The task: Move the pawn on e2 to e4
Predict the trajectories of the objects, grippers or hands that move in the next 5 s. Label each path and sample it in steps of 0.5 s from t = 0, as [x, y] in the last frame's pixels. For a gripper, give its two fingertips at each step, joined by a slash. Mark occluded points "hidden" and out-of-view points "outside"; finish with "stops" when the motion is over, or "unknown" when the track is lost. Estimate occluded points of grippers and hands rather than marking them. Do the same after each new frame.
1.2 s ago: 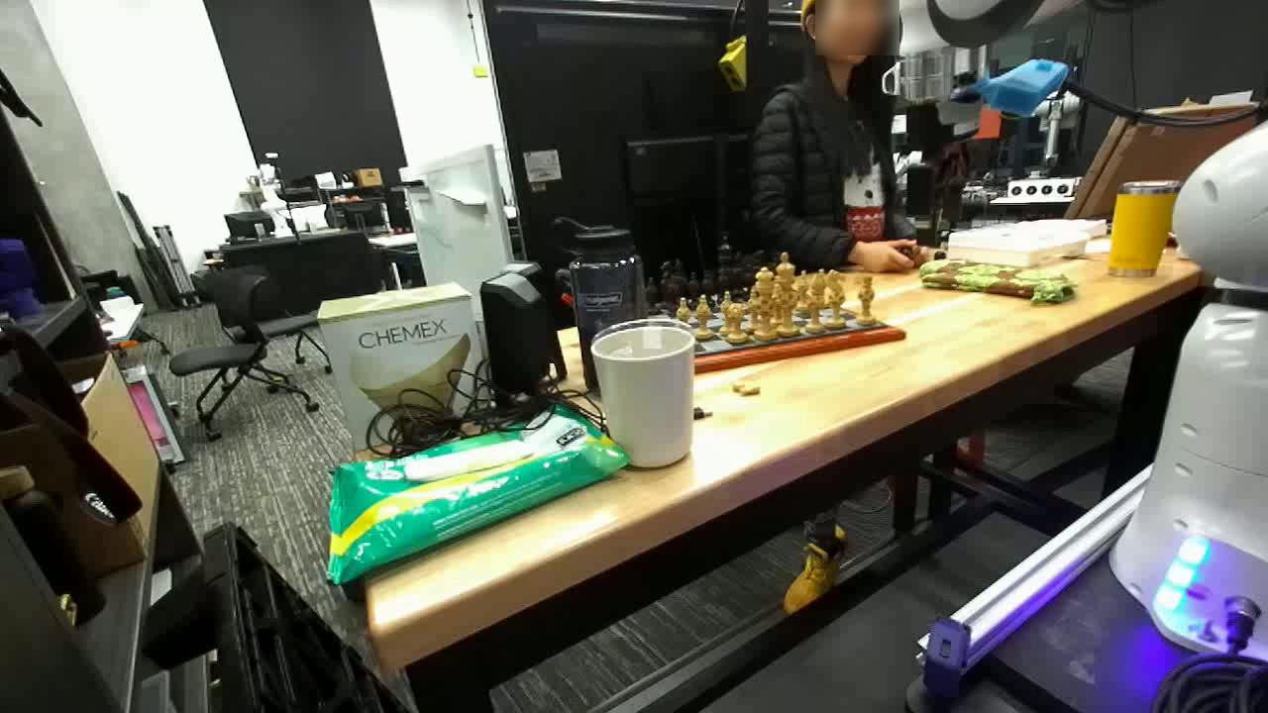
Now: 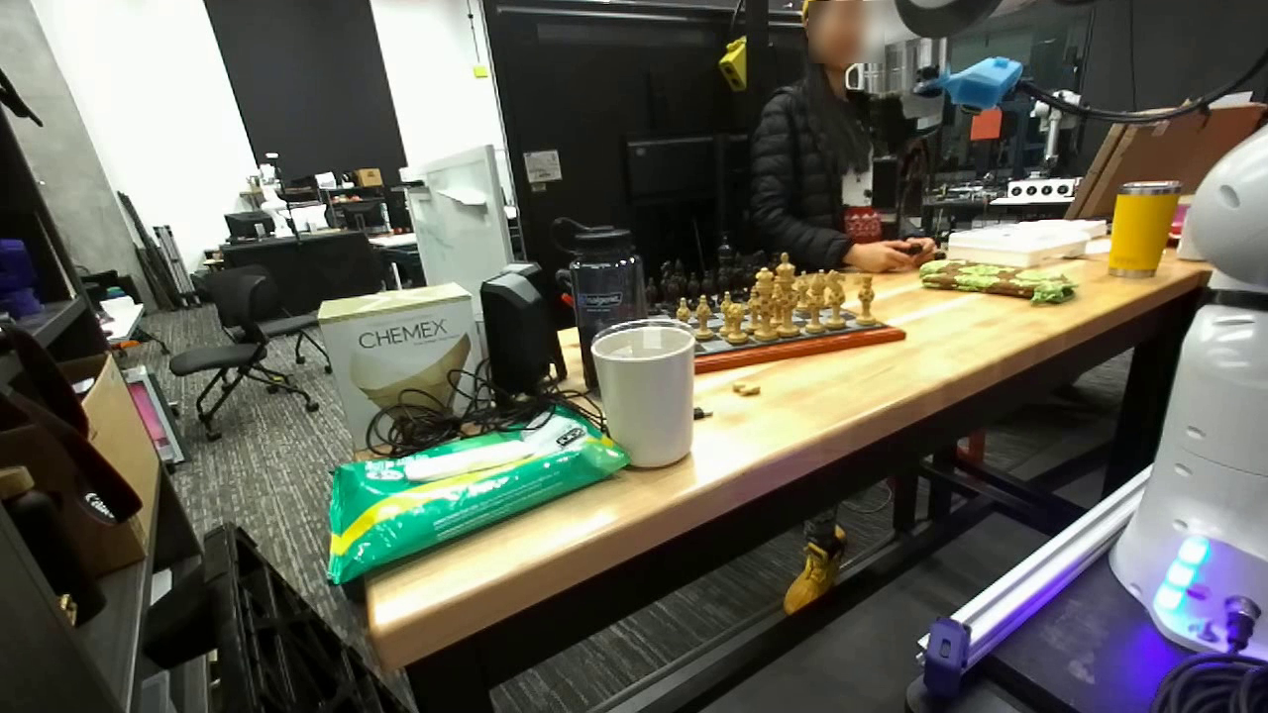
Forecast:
gripper: [911, 218]/[891, 241] [857, 213]/[834, 236] [850, 214]/[826, 236] [833, 218]/[806, 236] [806, 227]/[770, 242] [793, 235]/[750, 249] [797, 241]/[753, 254] [802, 253]/[757, 263] [801, 265]/[754, 273] [807, 277]/[760, 284] [807, 289]/[762, 295]

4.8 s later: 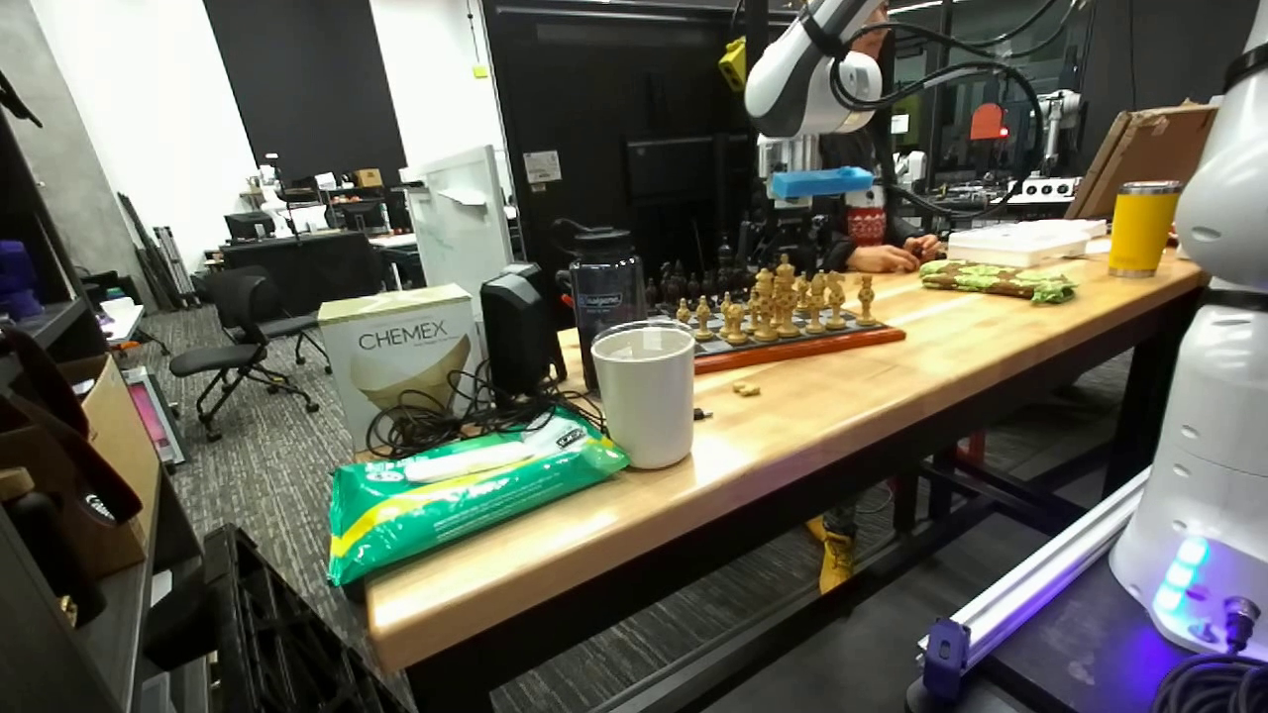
light wooden pawn: [779, 303] [779, 303] [777, 303] [768, 295] [757, 289] [754, 295] stops
gripper: [808, 284]/[761, 290] [800, 299]/[769, 303] [788, 307]/[776, 308] [775, 293]/[764, 296] [766, 279]/[755, 282] [764, 294]/[753, 297] [764, 297]/[746, 301] [772, 286]/[733, 296] [766, 284]/[729, 293] [758, 264]/[720, 274] [769, 237]/[725, 248]

